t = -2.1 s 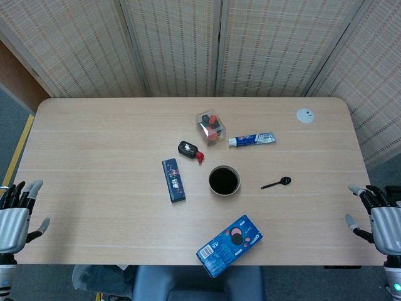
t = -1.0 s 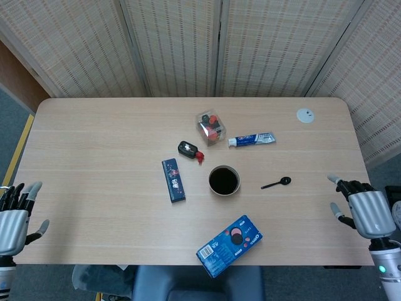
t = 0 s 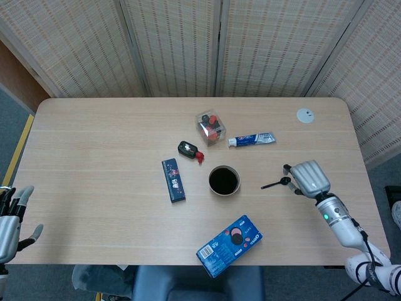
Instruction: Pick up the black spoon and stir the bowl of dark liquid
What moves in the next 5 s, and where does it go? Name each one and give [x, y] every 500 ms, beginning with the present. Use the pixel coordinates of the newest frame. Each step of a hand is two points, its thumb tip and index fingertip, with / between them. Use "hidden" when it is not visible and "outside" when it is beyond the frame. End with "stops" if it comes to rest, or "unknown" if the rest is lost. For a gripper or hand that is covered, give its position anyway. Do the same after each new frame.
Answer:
black spoon: [278, 183] [278, 183] [278, 183] [278, 183] [278, 183] [278, 182] [276, 181] [265, 177] [240, 172] [223, 173] [218, 178]
left robot hand: [41, 226]/[33, 187] [39, 226]/[29, 187] [38, 228]/[28, 189] [38, 228]/[28, 189] [38, 228]/[28, 189] [37, 229]/[26, 191] [37, 229]/[25, 191] [37, 229]/[26, 191] [33, 232]/[21, 193] [33, 232]/[22, 193] [36, 231]/[27, 192]
right robot hand: [289, 184]/[285, 173] [276, 187]/[271, 178] [271, 190]/[265, 181] [268, 190]/[263, 182] [265, 189]/[261, 183] [262, 187]/[259, 184] [261, 185]/[259, 182] [253, 180]/[251, 176] [230, 173]/[228, 168] [212, 173]/[211, 169] [208, 179]/[206, 175]

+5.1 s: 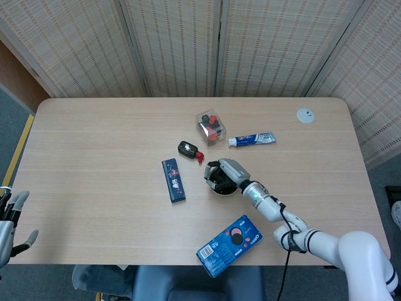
black spoon: [218, 179] [228, 173] [219, 173] [219, 179] [221, 177] [221, 173] [220, 179] [224, 177] [219, 175] [221, 177] [227, 175]
left robot hand: [36, 231]/[28, 192] [43, 230]/[36, 191] [41, 231]/[34, 192] [43, 231]/[36, 192] [42, 230]/[34, 192] [40, 230]/[32, 192] [42, 231]/[34, 192] stops
right robot hand: [207, 181]/[206, 177] [219, 173]/[217, 169] [209, 172]/[207, 169] [209, 181]/[207, 177] [211, 178]/[210, 174] [212, 172]/[211, 169] [210, 181]/[208, 177] [214, 178]/[213, 174] [209, 176]/[207, 172] [211, 178]/[209, 174] [217, 175]/[216, 171]

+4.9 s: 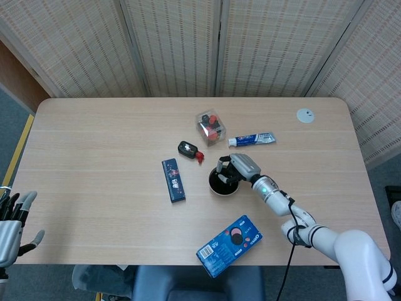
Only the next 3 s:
black spoon: [229, 175] [219, 174] [222, 179] [218, 186] stops
left robot hand: [43, 231]/[36, 192] [41, 232]/[33, 193] [43, 232]/[35, 193] [43, 232]/[35, 193] [47, 228]/[40, 189] [55, 223]/[51, 184] [61, 218]/[56, 180]
right robot hand: [219, 175]/[218, 171] [209, 174]/[208, 170] [213, 181]/[211, 177] [214, 191]/[207, 170] [249, 178]/[243, 157] [312, 181]/[310, 166] [362, 208]/[362, 194]

